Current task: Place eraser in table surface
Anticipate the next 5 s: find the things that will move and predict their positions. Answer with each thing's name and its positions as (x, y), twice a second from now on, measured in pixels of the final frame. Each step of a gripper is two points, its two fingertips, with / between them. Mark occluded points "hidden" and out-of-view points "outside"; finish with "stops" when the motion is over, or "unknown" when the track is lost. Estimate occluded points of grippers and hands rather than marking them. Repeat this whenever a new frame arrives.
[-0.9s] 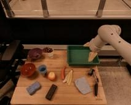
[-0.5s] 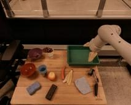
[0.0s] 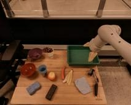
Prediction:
robot's right gripper: (90, 60)/(85, 47) (90, 60)/(85, 47) (90, 60)/(85, 46) (90, 62)/(84, 48) (91, 68)/(82, 55) (84, 75)/(74, 63) (77, 80)/(66, 68) (76, 80)/(66, 68) (70, 85)/(58, 74) (66, 89)/(54, 79) (62, 93)/(50, 84)

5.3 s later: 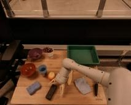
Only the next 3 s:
black rectangular eraser: (51, 92) (51, 93) (52, 93) (61, 84) (64, 87) (68, 89) (71, 92)
robot's right gripper: (61, 95)/(49, 86) (58, 96)/(49, 89) (55, 92)/(53, 90) (63, 83)/(63, 83) (73, 83)/(70, 79) (77, 91)/(69, 81) (76, 95)/(69, 84)

